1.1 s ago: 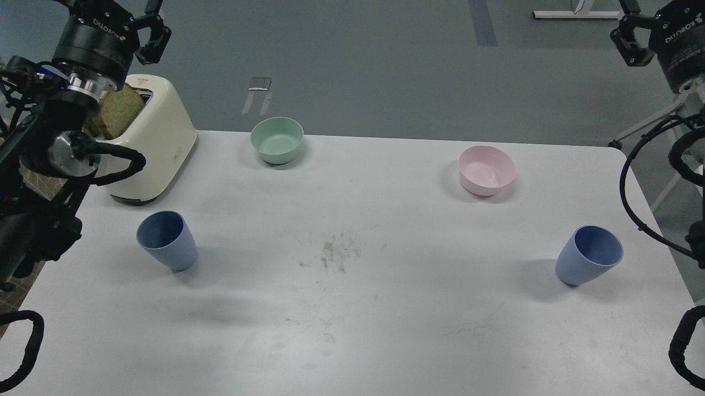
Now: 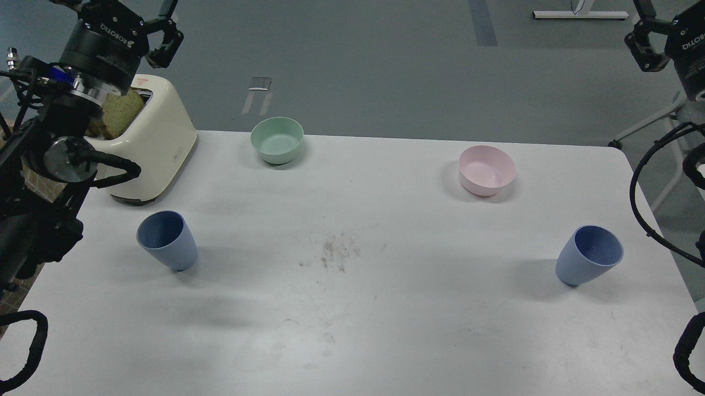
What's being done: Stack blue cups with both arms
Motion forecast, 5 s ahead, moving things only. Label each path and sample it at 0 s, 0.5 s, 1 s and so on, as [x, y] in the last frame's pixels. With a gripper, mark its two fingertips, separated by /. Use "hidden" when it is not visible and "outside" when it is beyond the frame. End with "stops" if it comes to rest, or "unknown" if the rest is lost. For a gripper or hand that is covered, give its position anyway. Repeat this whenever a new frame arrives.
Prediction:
blue cup: [167, 241] [167, 241] [167, 241] [167, 241] [167, 241] [178, 239] [254, 223] [330, 207] [369, 217] [354, 226] [348, 224]
robot's left gripper: outside outside [115, 27]/[106, 53] [144, 174]/[113, 162] [170, 214]/[148, 204] [162, 227]/[160, 227] [168, 200]/[168, 200] [316, 155]/[316, 155] [364, 202]/[364, 202] [355, 207]/[345, 193] [368, 144]/[338, 127]
robot's right gripper: outside outside outside outside/[658, 6] outside/[663, 10] outside/[666, 9] outside/[690, 14] outside outside outside outside

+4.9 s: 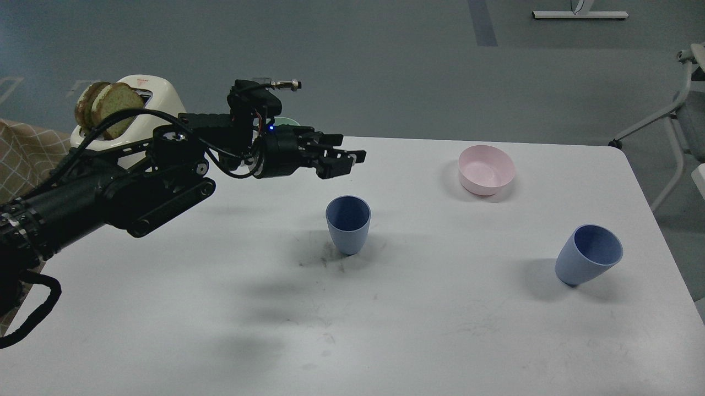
blue cup: [588, 255] [588, 255] [588, 255] [588, 255] [587, 249] [584, 162] [486, 141] [374, 167] [352, 190] [344, 205] [356, 210]
robot's left gripper: [366, 169]/[339, 145] outside/[267, 20] outside/[197, 12] outside/[201, 14] outside/[205, 16] outside/[209, 14] outside/[212, 11] stops
robot's right gripper: outside outside [638, 184]/[681, 193] [605, 234]/[624, 236] [617, 237]/[617, 237] [621, 144]/[621, 144] [455, 104]/[455, 104] [381, 141]/[381, 141] [375, 164]/[377, 164] [365, 175]/[379, 167] [374, 77]/[416, 73]

